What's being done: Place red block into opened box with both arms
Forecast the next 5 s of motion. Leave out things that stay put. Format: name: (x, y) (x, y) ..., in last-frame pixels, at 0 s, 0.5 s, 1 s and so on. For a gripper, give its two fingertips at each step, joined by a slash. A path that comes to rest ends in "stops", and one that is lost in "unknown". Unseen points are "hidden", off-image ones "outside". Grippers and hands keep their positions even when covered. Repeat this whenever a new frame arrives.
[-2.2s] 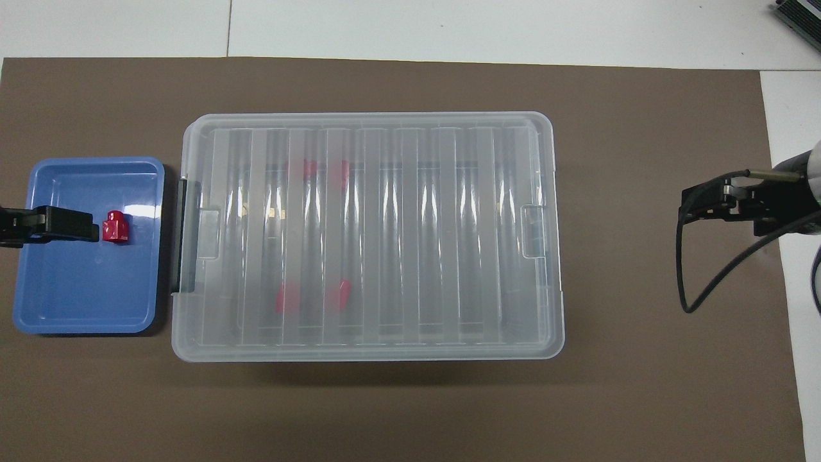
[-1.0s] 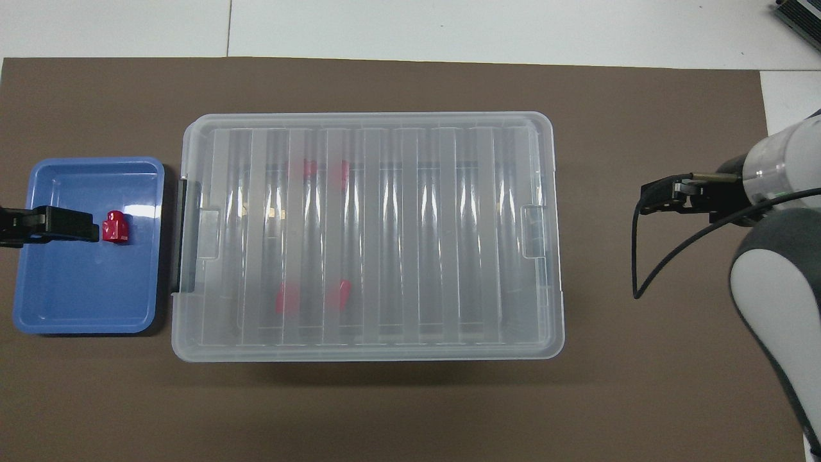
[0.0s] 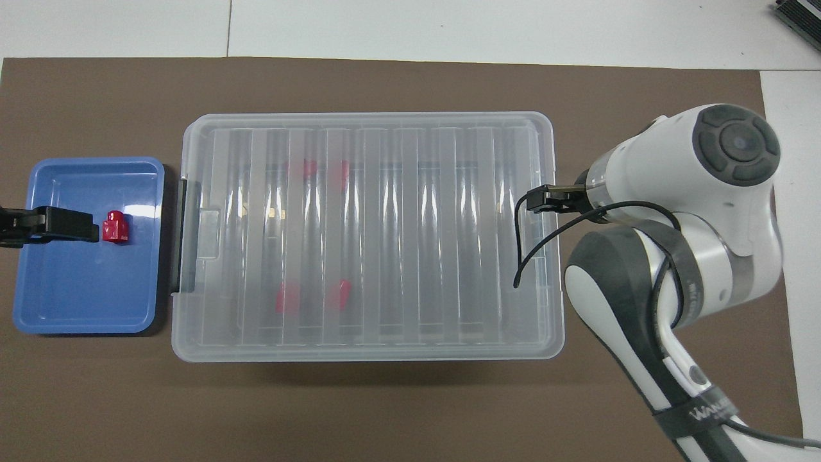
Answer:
clear plastic box lid: (368, 236) (368, 236) (378, 236) (399, 235) (430, 234) (464, 234) (489, 234) (505, 235) stops
robot's left gripper: (90, 232)/(18, 238) (90, 232)/(18, 239) (90, 232)/(18, 239) (90, 232)/(18, 239) (86, 236)/(14, 243) (29, 236)/outside (54, 228)/outside (85, 222)/(29, 227) (106, 229)/(53, 232) (118, 229)/(68, 232) (126, 227)/(78, 230)
robot's right gripper: (599, 207)/(545, 204) (585, 212)/(533, 211) (607, 209)/(555, 208) (639, 205)/(587, 206) (669, 204)/(616, 204) (690, 204)/(637, 204) (713, 206)/(660, 205) (731, 209)/(679, 209) (735, 209)/(683, 209) (741, 206)/(684, 206) (727, 211)/(662, 205)

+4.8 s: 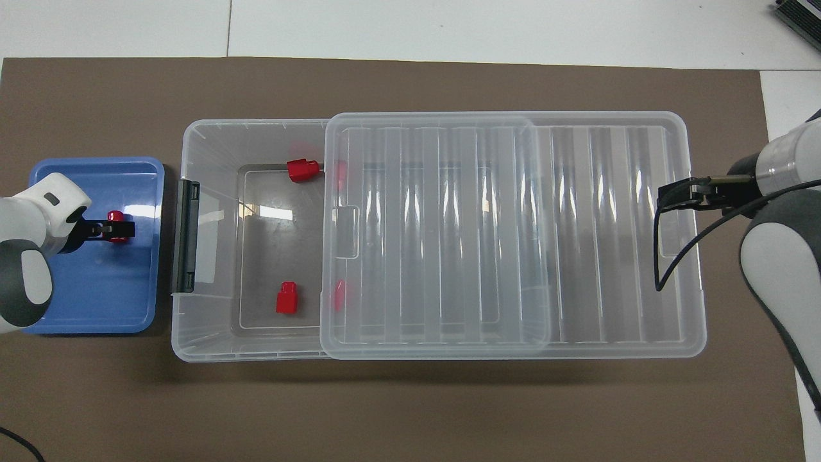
red block: (115, 227) (115, 227) (115, 227) (115, 227) (117, 226) (104, 217) (98, 200) (146, 190) (216, 189) (247, 196) (264, 209)
robot's left gripper: (126, 228)/(78, 231) (127, 227)/(79, 229) (130, 227)/(83, 229) (130, 227)/(87, 229) (120, 227)/(103, 228) (111, 220)/(93, 221) (82, 203)/(62, 204) (164, 183)/(142, 188) (241, 184)/(220, 189) (263, 202)/(245, 206) (273, 210)/(255, 213)
robot's right gripper: (724, 208)/(663, 205) (759, 208)/(688, 200) (789, 209)/(716, 198) (789, 226)/(715, 215) (782, 229)/(708, 220) (779, 227)/(704, 218) (779, 227)/(705, 218) (779, 227)/(705, 218) (782, 227)/(707, 218) (786, 217)/(712, 208) (786, 220)/(711, 211)

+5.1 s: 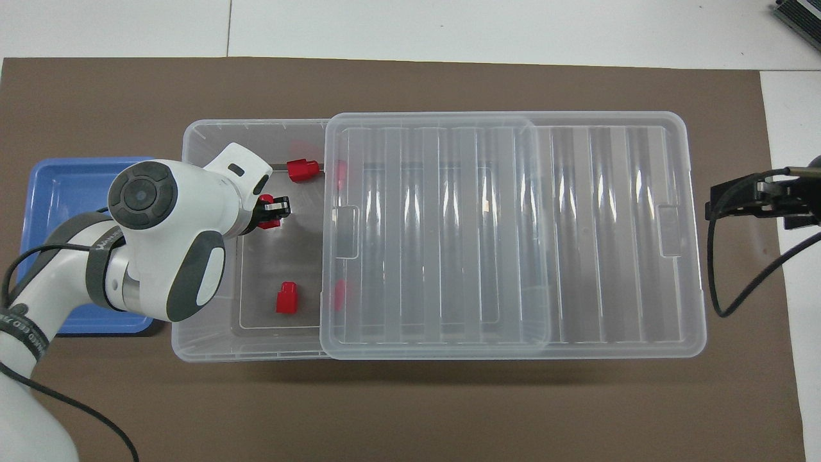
robot's left gripper: (274, 211)/(257, 214) (277, 214)/(260, 216) (291, 216)/(274, 218) (287, 215)/(270, 217) (288, 215)/(271, 218) (296, 214)/(260, 219) (297, 209)/(252, 215) (290, 201)/(242, 208) (267, 208)/(214, 214) (202, 212)/(140, 216) (85, 225)/(18, 224)

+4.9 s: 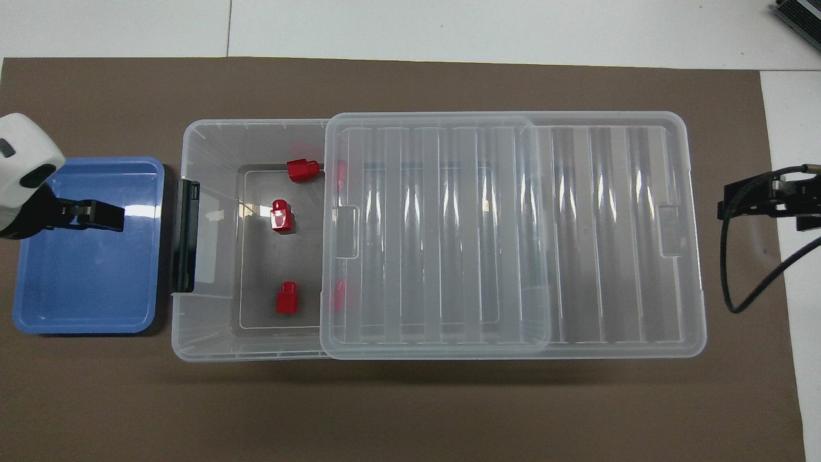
clear plastic box lid: (511, 235) (511, 235) (511, 235) (511, 235) (511, 235) (511, 235) (510, 235) (497, 235) (470, 235) (443, 236) (407, 236)
robot's left gripper: (90, 224)/(24, 223) (86, 224)/(19, 223) (83, 239)/(15, 237) (97, 247)/(30, 243) (104, 236)/(33, 236) (99, 235)/(26, 237) stops
robot's right gripper: (799, 222)/(724, 211) (799, 222)/(724, 211) (799, 222)/(724, 211) outside/(756, 206) (762, 219)/(754, 218) (732, 222)/(731, 222) (713, 213)/(712, 213) (683, 205)/(683, 205) (659, 205)/(658, 205) (615, 208)/(614, 208) (591, 212)/(591, 212)

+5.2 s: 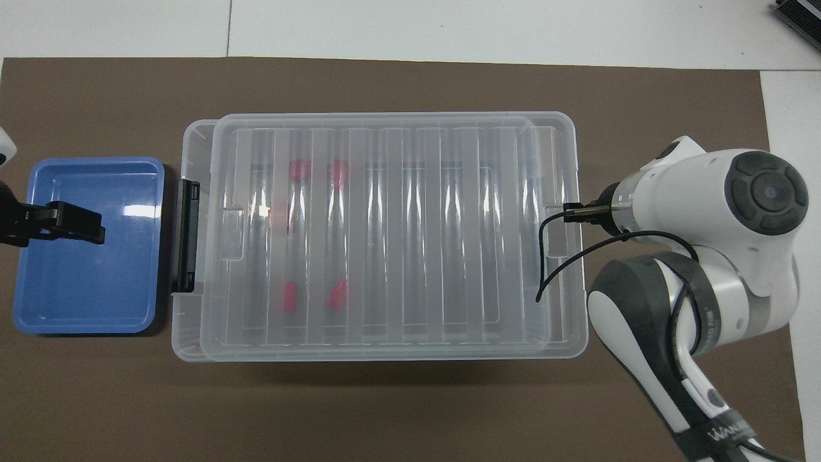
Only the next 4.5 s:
clear plastic box lid: (395, 236) (382, 236) (368, 236) stops
robot's right gripper: (585, 213)/(585, 213) (570, 217)/(569, 217) (562, 220)/(561, 220) (578, 218)/(577, 218) (651, 208)/(635, 205) (751, 211)/(684, 199) (772, 216)/(702, 202) (788, 229)/(716, 215) (794, 215)/(720, 205) (792, 216)/(718, 207)

